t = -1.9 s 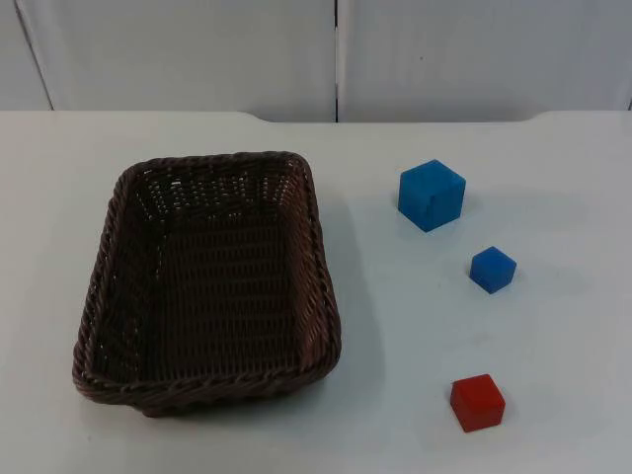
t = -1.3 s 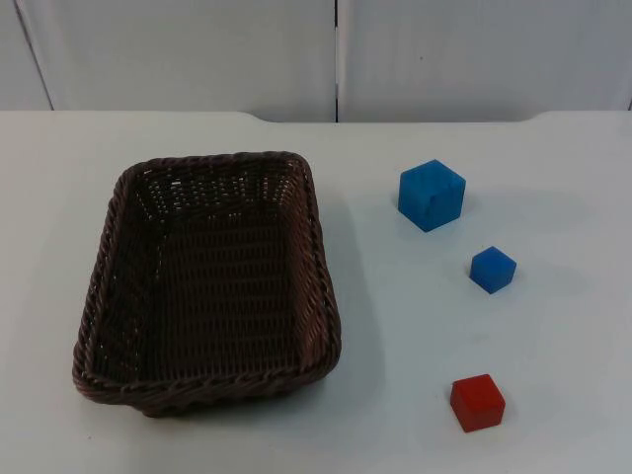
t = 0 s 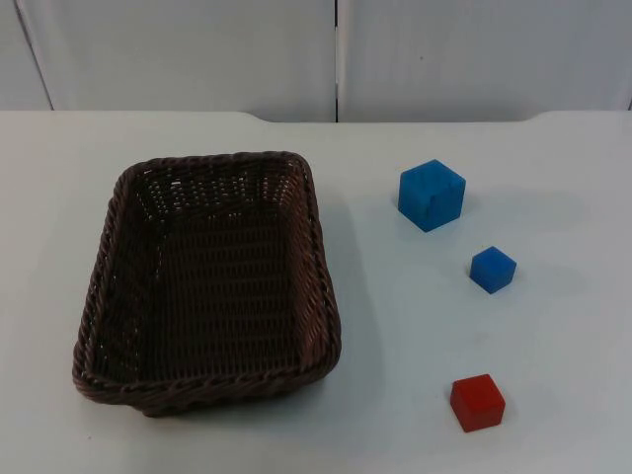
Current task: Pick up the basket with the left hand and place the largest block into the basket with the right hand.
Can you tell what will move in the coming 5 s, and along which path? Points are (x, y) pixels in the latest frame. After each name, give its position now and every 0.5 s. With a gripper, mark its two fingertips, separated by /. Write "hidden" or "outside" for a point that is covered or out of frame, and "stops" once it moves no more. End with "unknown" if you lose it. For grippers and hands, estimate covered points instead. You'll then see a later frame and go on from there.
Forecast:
robot's left gripper: outside outside outside outside outside outside/(25, 118) outside/(68, 171) (1, 243)/(99, 209) (32, 240)/(122, 206) (55, 270)/(139, 239) (89, 294)/(168, 271)

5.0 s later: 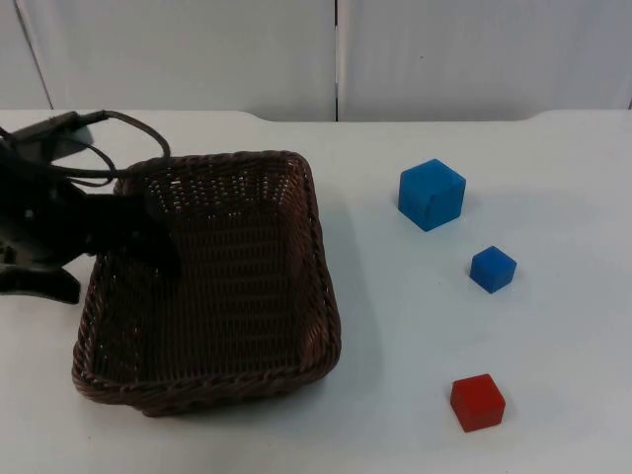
dark brown wicker basket: (209, 280) (209, 280) (213, 271) (199, 211) (180, 260) (166, 286) stops
robot's left gripper: (89, 294)/(168, 271) (108, 303)/(172, 286) (147, 297)/(158, 293) (140, 216)/(151, 211) (100, 269)/(113, 264) (86, 292)/(100, 288) stops

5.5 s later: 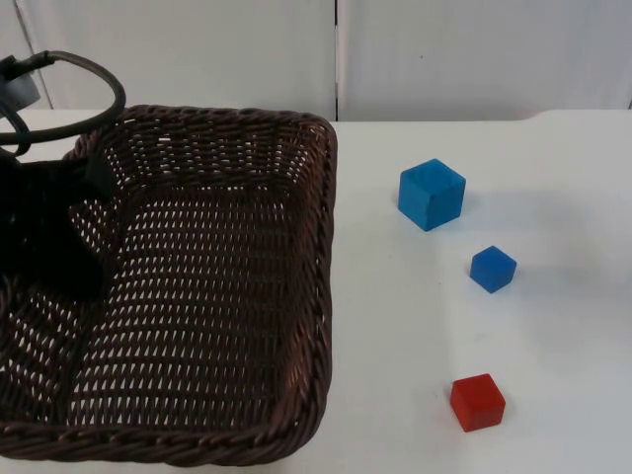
large blue cube: (432, 195) (432, 195) (432, 195) (432, 195) (432, 195) (432, 195) (432, 195) (432, 195) (431, 195) (452, 103) (493, 16)
robot's right gripper: outside (544, 231)/(610, 191) (540, 220)/(607, 180) (525, 174)/(593, 134) (484, 171)/(545, 136) (468, 209)/(525, 174) (412, 194)/(465, 165) (406, 201)/(451, 180) (414, 196)/(444, 183) (440, 93)/(474, 81) outside

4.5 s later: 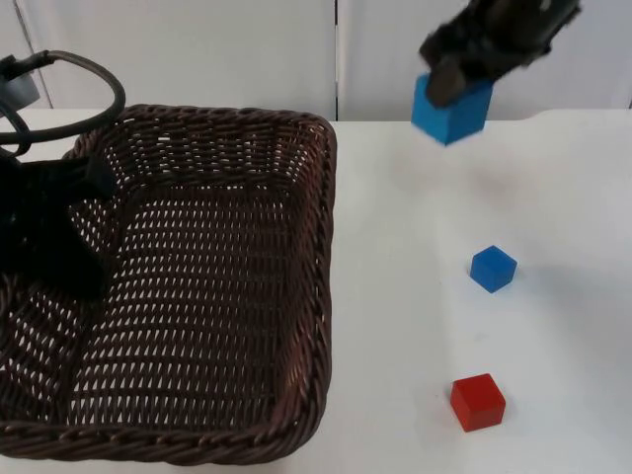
large blue cube: (452, 103) (493, 16) (497, 11) (424, 31) (312, 59) (250, 53) (222, 130) (217, 202) (221, 220) (224, 223) (225, 224)
robot's right gripper: (440, 93)/(474, 81) outside outside (420, 7)/outside (281, 54)/(321, 31) (232, 26)/(275, 3) (196, 120)/(238, 98) (189, 175)/(230, 152) (175, 162)/(240, 128) outside outside

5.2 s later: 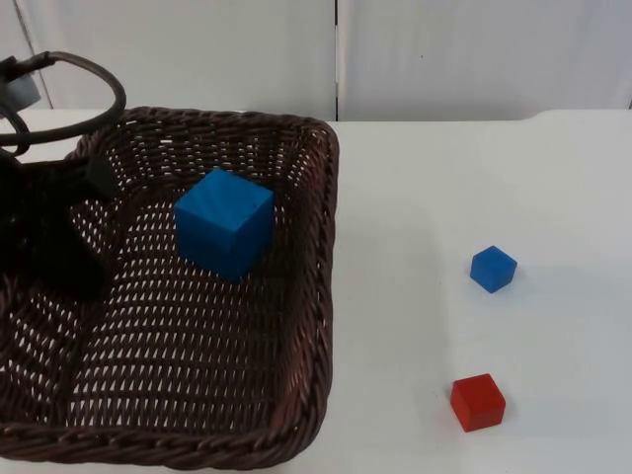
dark brown wicker basket: (167, 288) (210, 248) (246, 244) (271, 260) (290, 273) stops
large blue cube: (225, 224) (252, 193) (281, 197) (305, 218) (325, 235) stops
robot's left gripper: (86, 292)/(99, 287) (130, 272)/(142, 267) (209, 267)/(219, 262) (228, 280)/(238, 276) (216, 282)/(259, 264) (213, 280)/(264, 260) (175, 200)/(230, 185) (147, 76)/(209, 61) outside outside outside

